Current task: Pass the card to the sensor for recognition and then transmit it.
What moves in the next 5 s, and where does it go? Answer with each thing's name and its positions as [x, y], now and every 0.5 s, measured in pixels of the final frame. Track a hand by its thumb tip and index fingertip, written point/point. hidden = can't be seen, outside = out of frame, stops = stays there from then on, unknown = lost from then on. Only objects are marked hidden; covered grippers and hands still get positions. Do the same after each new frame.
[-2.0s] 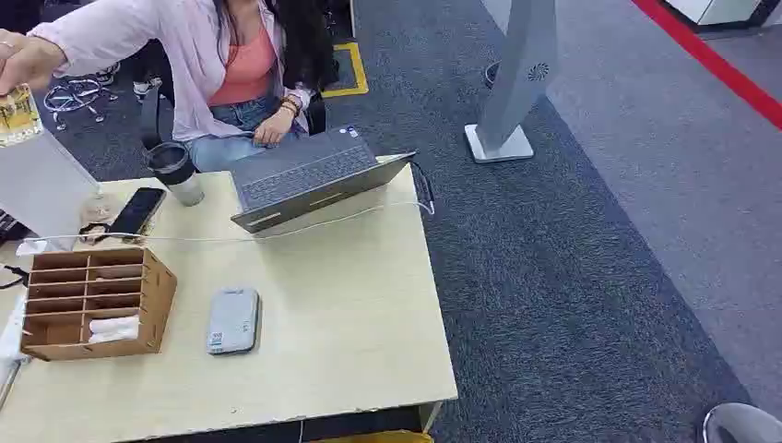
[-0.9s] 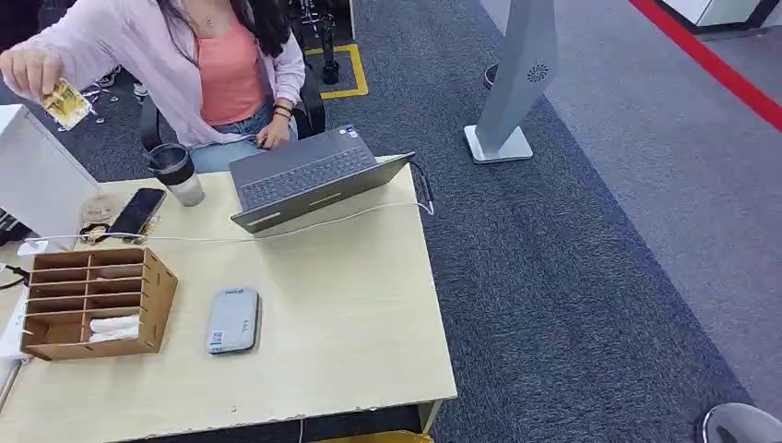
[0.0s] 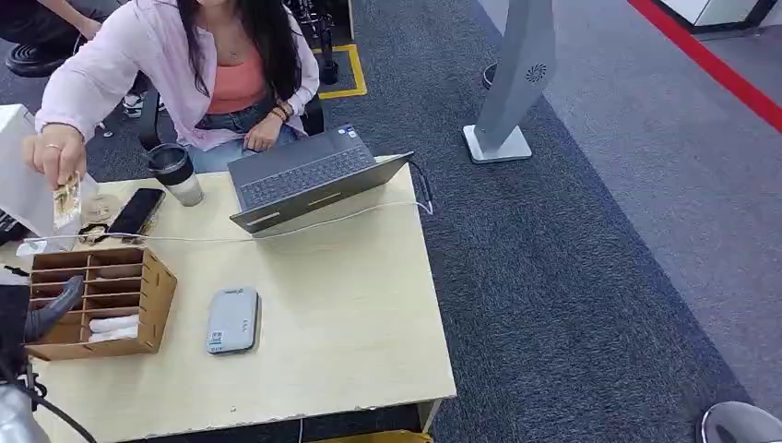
yellow card: [67, 199] [94, 220] [109, 192] [121, 175] [115, 163] [120, 158] [138, 200] [158, 234] [186, 258] [211, 277] [225, 288]
robot hand: [78, 280]/[2, 230] [81, 230]/[16, 163] [107, 203]/[41, 125] [126, 188]/[62, 104] [113, 170]/[88, 142] [116, 163]/[97, 151] [147, 202]/[137, 190] [172, 235]/[169, 223] [200, 258]/[198, 247] [218, 277]/[216, 265] [228, 287]/[227, 273]
human hand on the left: [78, 177]/[64, 185] [108, 208]/[93, 209] [120, 181]/[104, 184] [130, 164]/[113, 167] [126, 155]/[112, 154] [131, 117]/[122, 120] [195, 113]/[193, 124] [230, 118]/[229, 130] [233, 121]/[232, 132] [229, 131]/[229, 143] [234, 131]/[234, 144]
human hand on the right: [248, 138]/[247, 149] [248, 140]/[247, 151] [247, 140]/[245, 150] [247, 140]/[244, 149] [247, 140]/[245, 149] [247, 140]/[245, 149] [240, 129]/[243, 140] [236, 121]/[240, 132] [234, 120]/[238, 132] [233, 119]/[234, 140] [237, 119]/[238, 141]

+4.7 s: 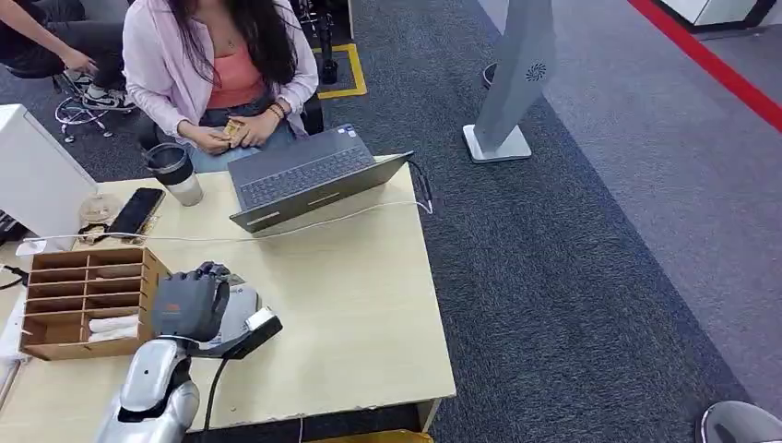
yellow card: [221, 285] [228, 290] [234, 295] [233, 287] [203, 232] [173, 176] [143, 138] [152, 85] [209, 55] [239, 131] [238, 134]
robot hand: [225, 285]/[224, 272] [230, 288]/[229, 274] [236, 291]/[234, 276] [235, 284]/[231, 268] [204, 233]/[195, 217] [173, 182]/[160, 167] [141, 145]/[127, 131] [140, 155]/[119, 118] [180, 210]/[146, 142] [209, 279]/[183, 220] [211, 354]/[196, 293]
human hand on the left: [227, 135]/[227, 147] [238, 128]/[239, 142] [248, 121]/[250, 136] [250, 112]/[253, 129] [217, 90]/[224, 116] [184, 68]/[196, 102] [153, 82]/[160, 110] [153, 82]/[156, 92] [197, 57]/[206, 66] [234, 128]/[239, 142] [235, 134]/[240, 146]
human hand on the right: [232, 119]/[232, 143] [240, 119]/[243, 139] [249, 119]/[253, 135] [254, 119]/[260, 134] [246, 122]/[254, 141] [238, 124]/[248, 148] [240, 130]/[253, 151] [250, 132]/[267, 147] [245, 126]/[264, 143] [236, 124]/[250, 140] [235, 128]/[249, 144]

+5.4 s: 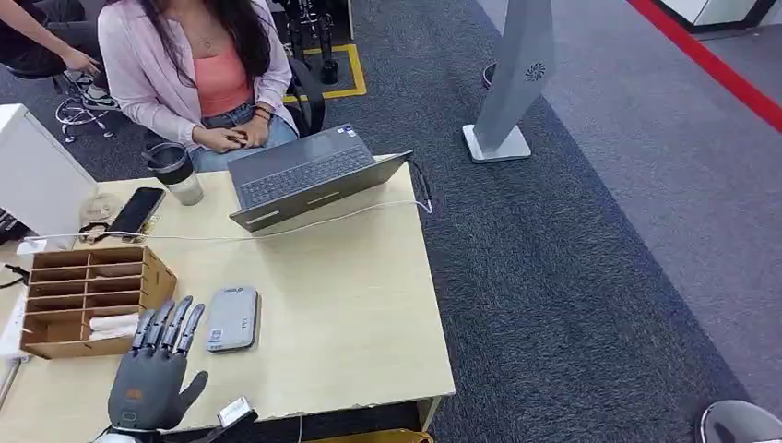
tumbler with black lid: [176, 174] [175, 173] [173, 173] [152, 180] [103, 198] [76, 221] stops
robot hand: [203, 374]/[200, 306] [169, 366]/[154, 298] [136, 358]/[108, 290] [104, 355]/[66, 288] [73, 362]/[28, 296] [70, 364]/[24, 300] [84, 359]/[38, 296] [90, 355]/[44, 293] [92, 351]/[46, 289] [102, 347]/[59, 285] [109, 341]/[70, 283]
human hand on the left: [235, 135]/[240, 147] [214, 139]/[201, 153] [193, 144]/[162, 159] [164, 157]/[118, 166] [121, 182]/[63, 173] [100, 209]/[33, 198] [99, 214]/[30, 203] [100, 213]/[32, 204] [99, 210]/[33, 202] [91, 201]/[38, 199] [76, 187]/[46, 196]

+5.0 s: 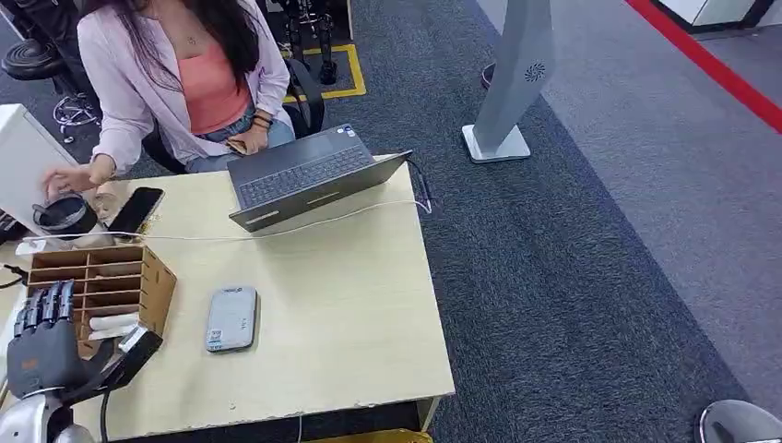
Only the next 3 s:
wooden desk organizer: [98, 302] [97, 315] [97, 322] stops
small tan packet: hidden [110, 343] [111, 329] [112, 306] [107, 278] [93, 240] [80, 203]
robot hand: [109, 341]/[70, 283] [101, 334]/[84, 305] [98, 313]/[92, 297] [100, 282]/[96, 269] [94, 248]/[92, 237] [78, 210]/[76, 199] [62, 173]/[61, 161]
human hand on the left: [76, 187]/[46, 196] [76, 176]/[44, 183] [84, 168]/[52, 174] [97, 162]/[69, 169] [103, 165]/[76, 170] [97, 182]/[72, 182] [92, 200]/[67, 193]

